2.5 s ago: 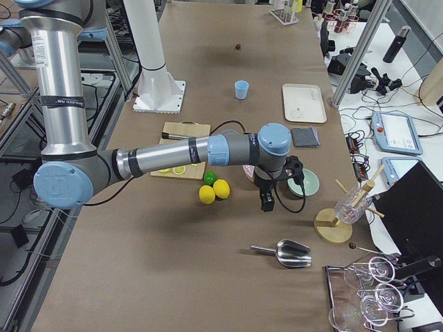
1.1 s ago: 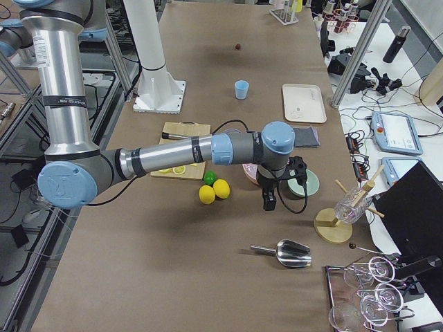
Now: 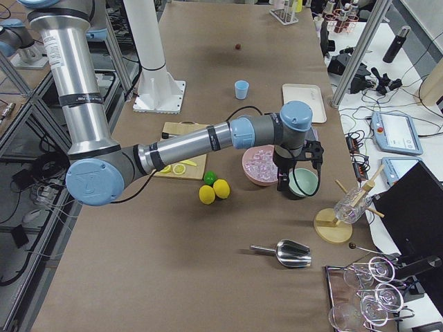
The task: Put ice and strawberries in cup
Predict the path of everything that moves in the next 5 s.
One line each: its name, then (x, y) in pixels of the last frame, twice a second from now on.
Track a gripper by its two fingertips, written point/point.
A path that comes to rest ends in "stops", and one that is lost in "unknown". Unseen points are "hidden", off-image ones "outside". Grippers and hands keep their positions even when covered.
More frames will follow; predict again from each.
clear ice cube: hidden hidden (279, 174) (279, 174) (279, 174) (279, 174) (279, 174) (279, 171) (280, 169) (280, 167) (280, 153)
black robot gripper: (280, 191)/(286, 190) (287, 182)/(292, 182) (293, 174)/(298, 174) (287, 174)/(291, 175) (281, 175)/(285, 176) (277, 176)/(281, 177) (276, 177)/(280, 178) (276, 173)/(280, 174) (277, 170)/(281, 171) (277, 168)/(282, 169) (277, 153)/(282, 155)

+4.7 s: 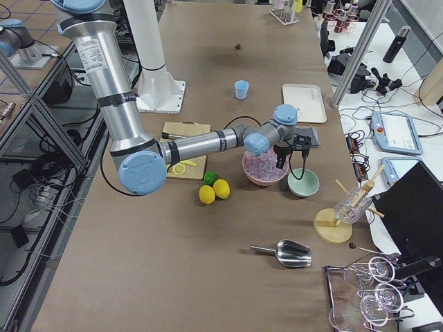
clear ice cube: (280, 167) (280, 147) (279, 127) (267, 99) (255, 86) (242, 79) (240, 78) (241, 79) hidden hidden hidden
black robot gripper: (278, 167)/(282, 169) (277, 147)/(281, 149) (275, 126)/(279, 128) (264, 97)/(268, 101) (251, 84)/(256, 88) (239, 77)/(243, 81) (237, 76)/(241, 80) (238, 78)/(241, 81) (238, 83)/(242, 87) (251, 101)/(254, 103) (263, 118)/(266, 120)

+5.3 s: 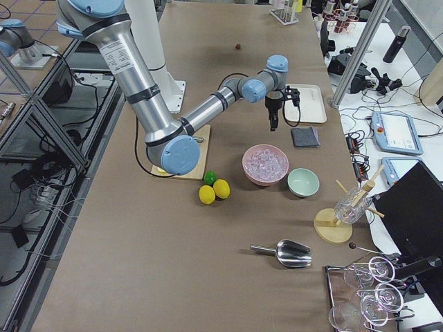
clear ice cube: (266, 172) (266, 172) (266, 172) (266, 172) (266, 172) (266, 171) (265, 169) (265, 162) (264, 128) (264, 93) (252, 79)
black robot gripper: (271, 130)/(275, 131) (268, 151)/(274, 149) (266, 162)/(272, 160) (263, 167)/(270, 165) (261, 172)/(267, 171) (261, 171)/(267, 170) (260, 170)/(267, 168) (260, 162)/(266, 161) (260, 128)/(265, 128) (260, 93)/(263, 94) (248, 78)/(250, 81)

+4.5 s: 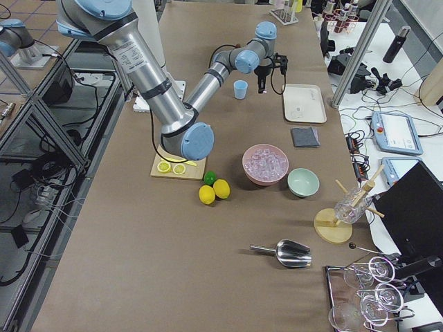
clear ice cube: (264, 92) (252, 79) (247, 79) (243, 81) (240, 83) (241, 85) hidden hidden hidden hidden hidden
black robot gripper: (260, 92)/(263, 93) (248, 78)/(250, 81) (243, 78)/(245, 81) (239, 80)/(241, 82) (236, 81)/(238, 84) (237, 83)/(239, 85) (241, 84)/(243, 86) (245, 86)/(247, 88) (249, 89)/(251, 91) (259, 119)/(264, 118) (263, 147)/(269, 145)

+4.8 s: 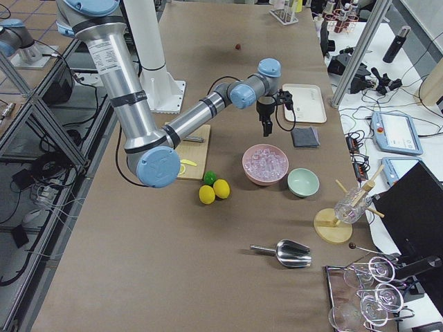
black robot gripper: (265, 136)/(271, 134) (260, 162)/(266, 161) (257, 179)/(264, 177) (256, 178)/(263, 176) (256, 177)/(263, 175) (256, 176)/(263, 174) (255, 174)/(263, 172) (254, 173)/(262, 172) (254, 173)/(262, 171) (254, 172)/(261, 170) (254, 170)/(261, 168)

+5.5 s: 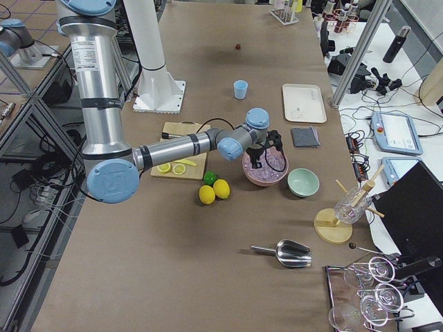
clear ice cube: (257, 167) (263, 151) (269, 136) (260, 108) (248, 77) (245, 77) (242, 80) (239, 83) hidden hidden hidden
black robot gripper: (253, 168)/(261, 167) (259, 153)/(267, 151) (265, 137)/(273, 135) (257, 108)/(263, 108) (247, 75)/(249, 78) (243, 75)/(245, 78) (240, 78)/(242, 81) (237, 81)/(239, 84) (241, 86)/(243, 88) (246, 90)/(248, 93) (248, 93)/(251, 95)

